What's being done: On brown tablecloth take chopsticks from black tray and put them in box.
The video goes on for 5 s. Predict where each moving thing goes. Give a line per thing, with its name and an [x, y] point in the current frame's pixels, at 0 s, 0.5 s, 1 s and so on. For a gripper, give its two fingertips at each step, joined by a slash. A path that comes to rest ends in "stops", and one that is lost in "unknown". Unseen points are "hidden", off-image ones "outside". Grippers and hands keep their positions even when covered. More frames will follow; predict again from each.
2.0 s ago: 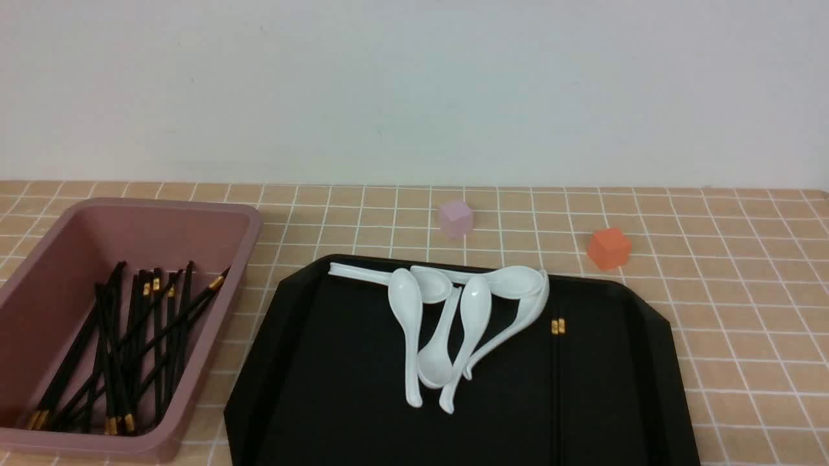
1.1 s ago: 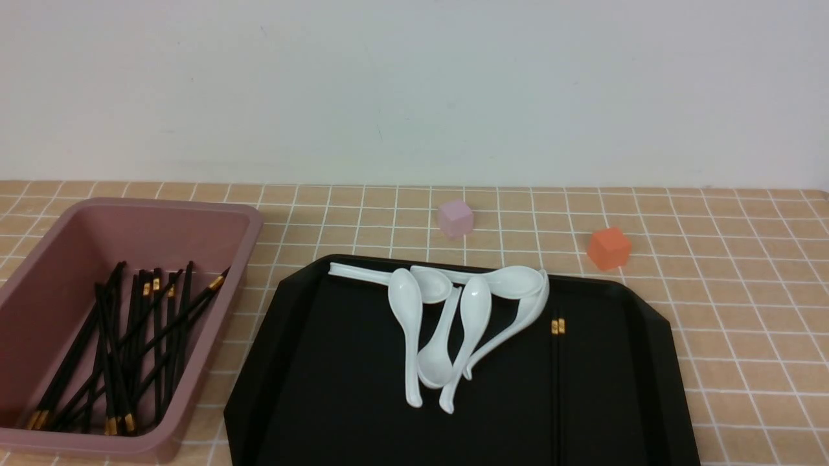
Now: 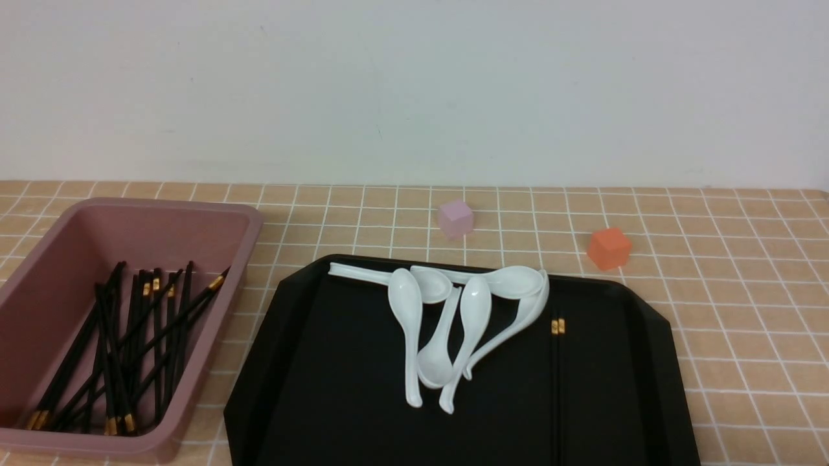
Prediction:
pair of black chopsticks with gold bands: [558, 396] [558, 396] [558, 396] [558, 396] [558, 396] [558, 396] [559, 396] [534, 376] [402, 275] [266, 204] [111, 251]
robot's right gripper: outside outside [743, 318]/[745, 318] [592, 380]/[598, 380] [578, 350]/[603, 346] [545, 339]/[580, 339] [541, 358]/[573, 359] [550, 360]/[565, 360] [576, 270]/[593, 270] [215, 113]/[233, 119] [111, 204]/[131, 208]

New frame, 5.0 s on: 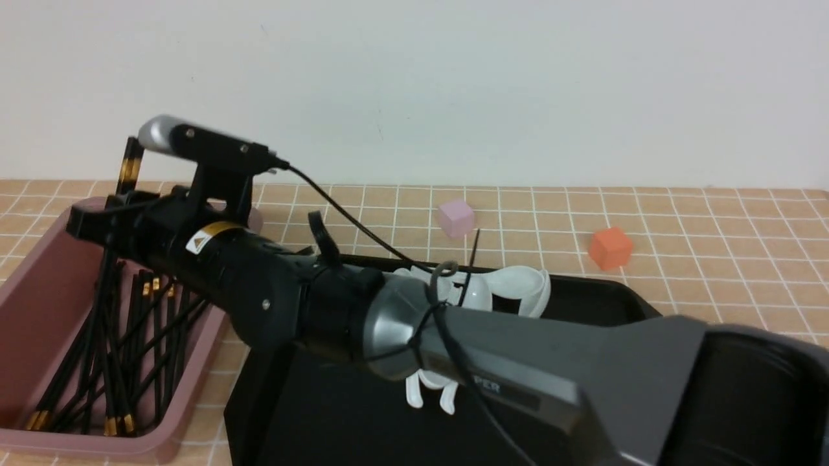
pair of black chopsticks with gold bands: [111, 251] [126, 351] [131, 346] stops
robot's right gripper: [111, 204]/[131, 208] [122, 250]/[163, 252] [391, 84]/[391, 84] [811, 242]/[811, 241] [788, 453]/[790, 451] [795, 442]/[797, 439] outside outside outside stops

